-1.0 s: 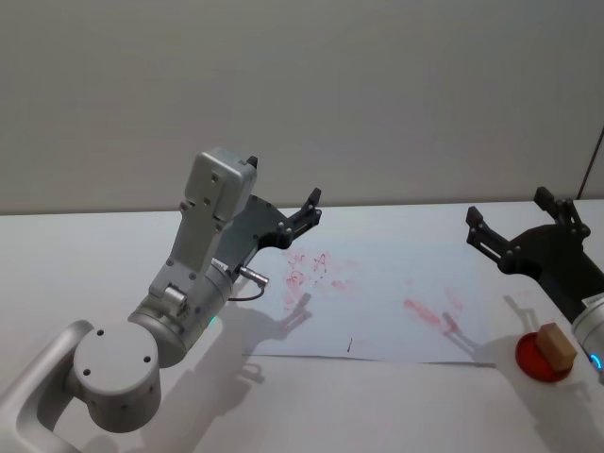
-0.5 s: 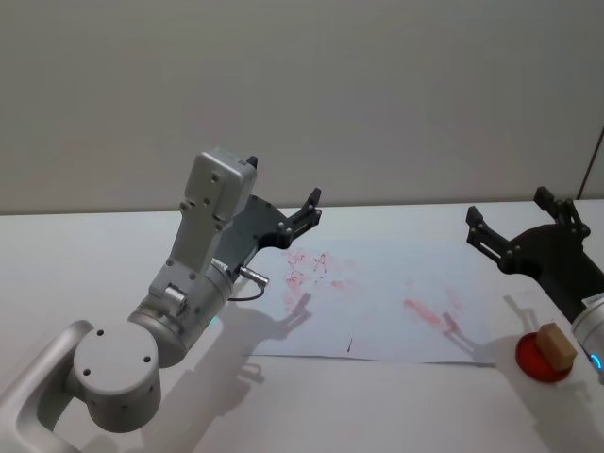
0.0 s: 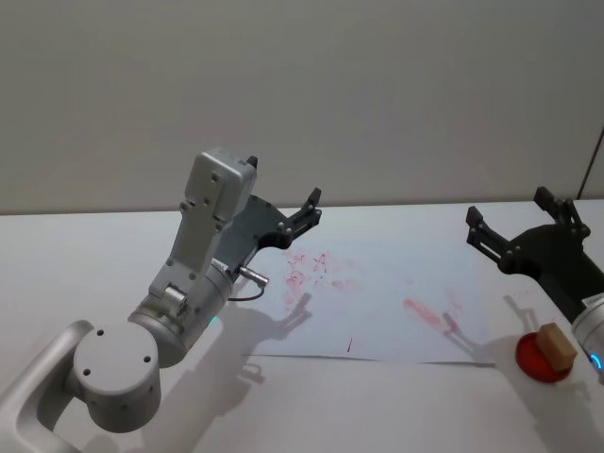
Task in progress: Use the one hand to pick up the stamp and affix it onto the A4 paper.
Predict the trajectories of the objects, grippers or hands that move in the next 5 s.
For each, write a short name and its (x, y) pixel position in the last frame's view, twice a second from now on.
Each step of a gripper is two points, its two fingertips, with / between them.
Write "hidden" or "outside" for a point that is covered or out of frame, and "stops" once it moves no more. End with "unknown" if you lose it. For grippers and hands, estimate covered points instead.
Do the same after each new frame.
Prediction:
wooden stamp: (556, 346) (556, 346) (556, 346) (556, 346) (556, 346) (552, 347) (549, 348) (529, 342) (484, 325) (440, 309) (412, 306)
robot's right gripper: (471, 216)/(535, 197) (496, 243)/(560, 224) (525, 316)/(590, 297) (547, 363)/outside (536, 364)/(598, 341) (523, 357)/(571, 338) (531, 351)/(552, 342) (533, 348)/(547, 343) (494, 310)/(507, 303) (423, 290)/(435, 283) (399, 309)/(409, 302)

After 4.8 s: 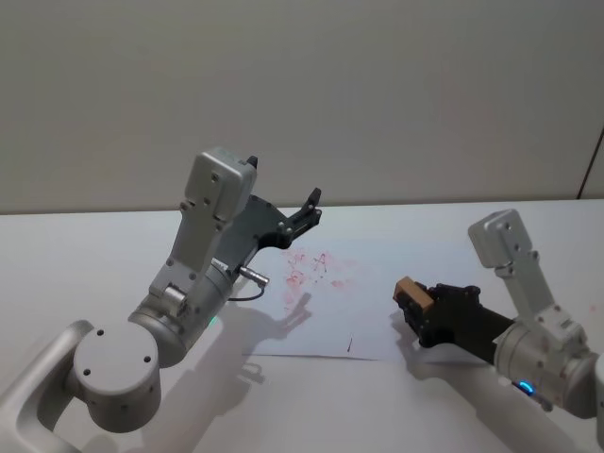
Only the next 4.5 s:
wooden stamp: (413, 299) (409, 316) (405, 329) (406, 315) (432, 261) (502, 288) (555, 334) (557, 336) (552, 341) (552, 341)
robot's right gripper: (402, 301)/(413, 293) (396, 321)/(406, 314) (396, 340)/(406, 332) (392, 327)/(402, 319) (420, 254)/(431, 248) (491, 293)/(503, 287) (546, 338)/(559, 333) (545, 337)/(558, 332) (529, 339)/(561, 324) (517, 345)/(571, 319)

